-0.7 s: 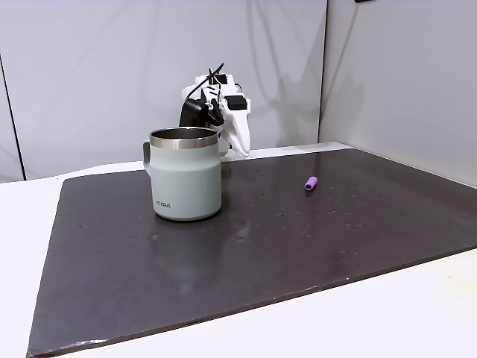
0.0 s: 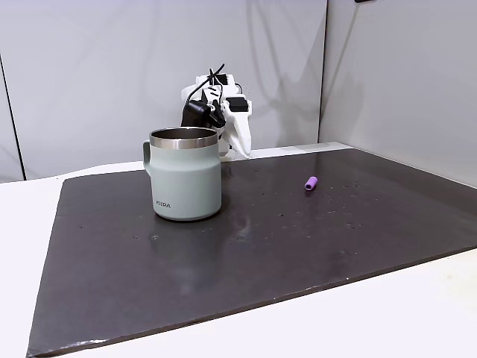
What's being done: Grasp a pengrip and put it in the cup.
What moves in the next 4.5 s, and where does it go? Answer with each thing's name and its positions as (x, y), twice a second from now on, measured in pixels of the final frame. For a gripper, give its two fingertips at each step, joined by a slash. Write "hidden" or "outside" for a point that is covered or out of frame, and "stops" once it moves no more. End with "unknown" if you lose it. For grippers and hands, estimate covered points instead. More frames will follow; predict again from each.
purple pen grip: (311, 183) (311, 183) (311, 183) (311, 183) (311, 183) (309, 183) (303, 182) (284, 160) (258, 124) (237, 95)
white robot gripper: (247, 158)/(249, 157) (261, 155)/(263, 154) (275, 152)/(277, 151) (290, 166)/(296, 165) (292, 181)/(314, 180) (296, 185)/(316, 186) (296, 185)/(306, 186) (279, 164)/(285, 163) (251, 128)/(257, 126) (229, 100)/(235, 96)

